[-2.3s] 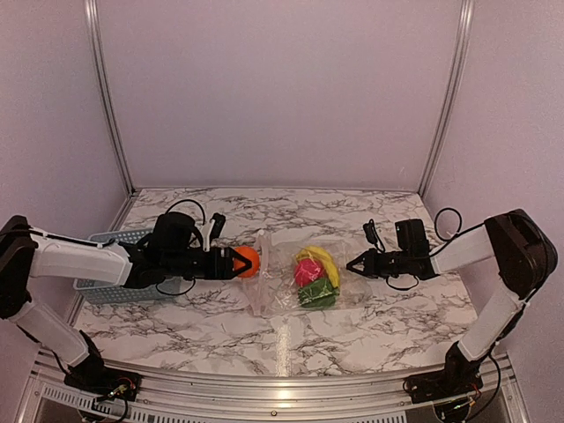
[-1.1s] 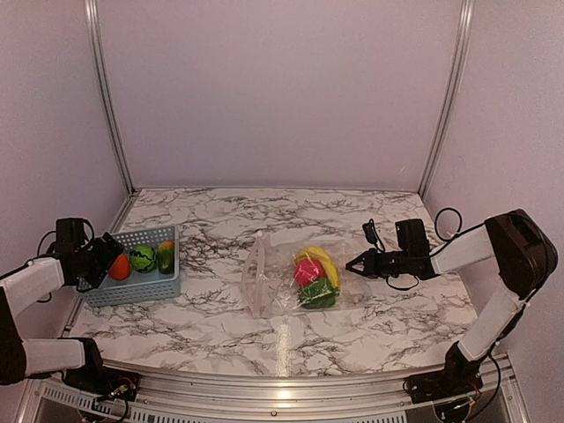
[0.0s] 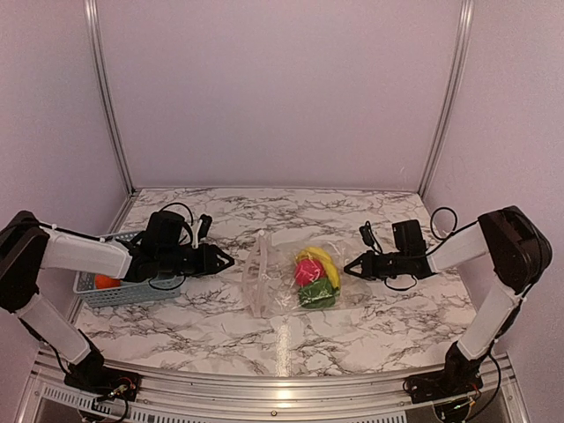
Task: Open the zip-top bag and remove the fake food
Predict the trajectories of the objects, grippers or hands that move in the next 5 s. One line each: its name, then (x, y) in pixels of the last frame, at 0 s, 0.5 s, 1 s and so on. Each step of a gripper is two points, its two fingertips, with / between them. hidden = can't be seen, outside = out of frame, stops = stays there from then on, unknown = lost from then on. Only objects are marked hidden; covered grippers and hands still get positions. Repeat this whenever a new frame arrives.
fake red apple: (308, 272) (308, 272) (305, 271) (303, 269) (297, 266) (257, 253) (160, 238) (112, 250) (117, 257) hidden hidden
fake green pepper: (317, 293) (317, 293) (311, 294) (302, 293) stops
robot's left gripper: (224, 264)/(233, 262) (263, 269)/(270, 268) (281, 275)/(294, 273) (290, 274)/(308, 272) (284, 272)/(301, 271) (249, 261)/(266, 259) (143, 236)/(160, 224) (96, 259)/(115, 243) (100, 253)/(123, 234) (182, 242)/(198, 237) (247, 260)/(257, 259)
robot's right gripper: (345, 269)/(345, 269) (342, 270)/(342, 270) (333, 272)/(333, 272) (326, 275)/(326, 275) (329, 274)/(329, 274) (345, 269)/(345, 269) (345, 268)/(345, 268) (344, 268)/(344, 268) (344, 268)/(344, 268) (340, 262)/(347, 265) (347, 277)/(356, 279)

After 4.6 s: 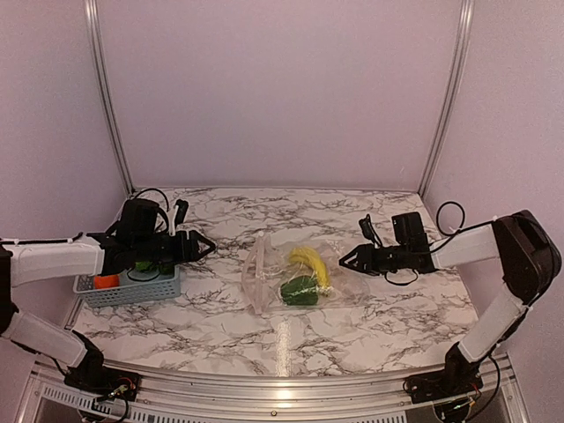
fake green pepper: (300, 291) (300, 291) (302, 293) (307, 301) (306, 296) (296, 285) (296, 285) (300, 284) (296, 283) (278, 284) (275, 283)
clear zip-top bag: (304, 274) (304, 275) (308, 279) (312, 287) (309, 286) (300, 284) (300, 282) (303, 285) (305, 284) (300, 280) (300, 279)
robot's left gripper: (199, 250)/(214, 246) (254, 263)/(264, 262) (279, 276)/(289, 276) (293, 286)/(310, 295) (290, 289)/(312, 308) (260, 281)/(283, 295) (270, 276)/(286, 280) (284, 274)/(308, 282) (291, 272)/(316, 284) (264, 276)/(287, 286) (262, 273)/(287, 287)
robot's right gripper: (341, 262)/(349, 265) (348, 280)/(356, 282) (347, 288)/(347, 288) (345, 287)/(345, 287) (345, 287)/(345, 287) (346, 286)/(346, 286) (346, 286)/(346, 286) (339, 291)/(339, 291) (338, 290)/(338, 290) (349, 283)/(349, 283) (351, 281)/(351, 281)

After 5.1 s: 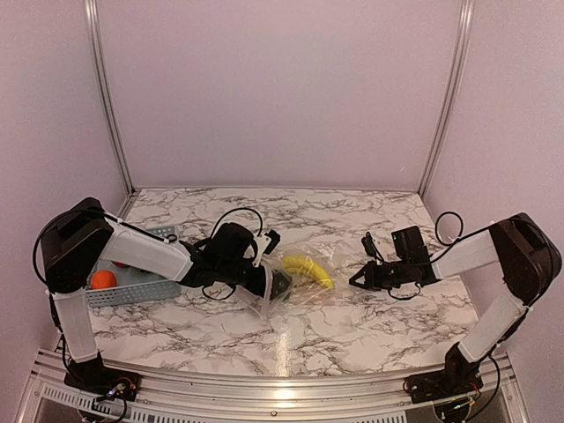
fake green pepper: (275, 283) (271, 280) (250, 271) (186, 237) (136, 260) (125, 272) hidden hidden (125, 277) stops
robot's left gripper: (263, 273)/(288, 286) (261, 274)/(283, 286) (239, 261)/(262, 269) (169, 237)/(191, 229) (118, 262)/(141, 245) (104, 275)/(131, 256) (171, 260)/(191, 254) (239, 276)/(249, 277) (261, 271)/(274, 275) (270, 267)/(285, 278) (279, 268)/(293, 278)

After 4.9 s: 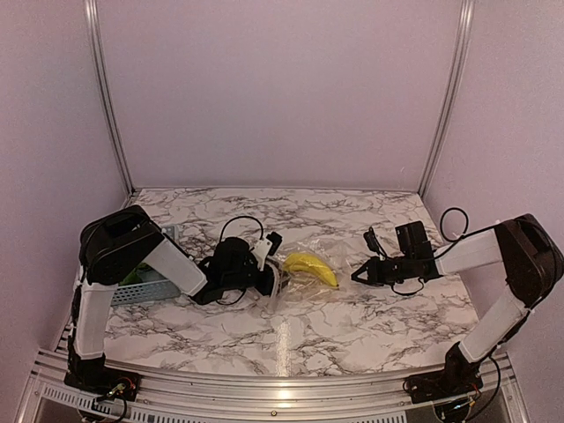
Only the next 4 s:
fake yellow bananas: (311, 267) (307, 262) (289, 250) (232, 236) (187, 233) (161, 246) (154, 259) (154, 265) (154, 266)
clear zip-top bag: (307, 276) (311, 271) (319, 260) (324, 255) stops
robot's left gripper: (278, 266)/(293, 278) (278, 272)/(280, 273) (256, 259)/(258, 260) (207, 247)/(209, 248) (130, 249)/(131, 248) (130, 267)/(131, 267) (118, 275)/(146, 260) (125, 242)/(155, 229) (148, 230)/(178, 222)
robot's right gripper: (353, 277)/(353, 277) (354, 275)/(354, 275) (363, 267)/(363, 267) (377, 258)/(377, 258) (377, 257)/(377, 257) (376, 258)/(376, 258) (374, 257)/(374, 257) (376, 256)/(376, 256) (371, 248)/(381, 252)

